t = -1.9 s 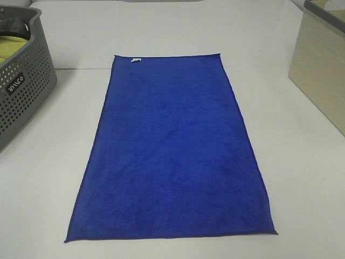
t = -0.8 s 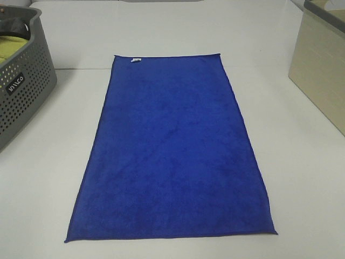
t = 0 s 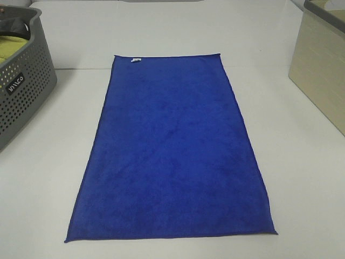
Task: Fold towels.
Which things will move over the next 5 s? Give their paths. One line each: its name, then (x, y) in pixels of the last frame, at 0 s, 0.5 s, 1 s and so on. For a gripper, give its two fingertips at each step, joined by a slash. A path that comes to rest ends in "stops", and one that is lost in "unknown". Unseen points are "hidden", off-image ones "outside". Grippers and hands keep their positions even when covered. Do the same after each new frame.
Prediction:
left gripper: outside outside outside outside outside outside (33, 166)/(3, 185) (53, 176)/(25, 194) (73, 187)/(47, 202) (96, 199)/(71, 213) (106, 197)/(86, 208)
right gripper: outside outside outside outside outside outside (300, 204)/(342, 215) (283, 202)/(321, 214) (266, 200)/(300, 213) (244, 194)/(275, 210) (228, 199)/(255, 211)

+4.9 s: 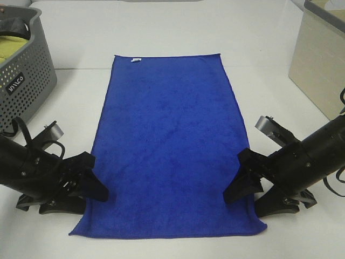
blue towel: (170, 153) (170, 153) (170, 162) (169, 177) (169, 158) (170, 136) (171, 117) (171, 114) (171, 111) stops
left gripper: (107, 195)/(85, 208) (98, 205)/(93, 210) (80, 217)/(76, 223) (62, 247)/(58, 255) (76, 192)/(73, 198) (93, 131)/(90, 135) (108, 77)/(104, 80) (112, 73)/(102, 77) (117, 69)/(99, 73) (121, 73)/(97, 79) (119, 100)/(93, 109)
right gripper: (225, 198)/(257, 211) (243, 206)/(248, 210) (255, 221)/(260, 226) (267, 256)/(272, 256) (254, 199)/(259, 199) (239, 134)/(244, 135) (226, 78)/(230, 79) (220, 77)/(231, 80) (215, 77)/(233, 80) (213, 77)/(236, 81) (222, 92)/(248, 96)

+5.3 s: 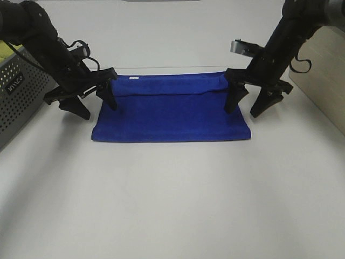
blue towel: (171, 109) (171, 109) (169, 110) (170, 116) (168, 113) (166, 109) (164, 111) (164, 114) (164, 114) (162, 114) (156, 110)
left gripper: (115, 108)/(88, 118) (119, 121)/(94, 129) (117, 128)/(110, 127) (107, 132)/(102, 131) (107, 116)/(102, 116) (107, 100)/(103, 101) (114, 96)/(102, 97) (120, 100)/(92, 105) (119, 106)/(92, 109) (113, 111)/(100, 111) (113, 94)/(105, 92)
right gripper: (227, 111)/(253, 115) (226, 128)/(251, 135) (230, 134)/(238, 133) (242, 136)/(247, 135) (238, 119)/(243, 118) (234, 102)/(238, 101) (227, 104)/(234, 103) (220, 108)/(239, 113) (216, 105)/(244, 114) stops

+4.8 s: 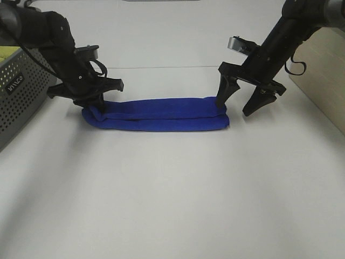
blue towel: (157, 114) (155, 104) (170, 108) (176, 108) (180, 109) (182, 110) stops
left gripper: (103, 111)/(97, 111) (127, 67)/(118, 64) (170, 85)/(161, 84) (199, 77)/(179, 87) (182, 42)/(160, 56) (151, 27)/(129, 40) (139, 30)/(118, 43) (140, 33)/(118, 46) (119, 26)/(93, 33) outside outside
right gripper: (218, 106)/(245, 114) (217, 107)/(245, 114) (217, 107)/(245, 114) (216, 105)/(242, 114) (214, 74)/(242, 85) (176, 62)/(200, 79) (169, 79)/(190, 97) (191, 97)/(212, 111) (210, 63)/(236, 74) (256, 23)/(291, 30) outside

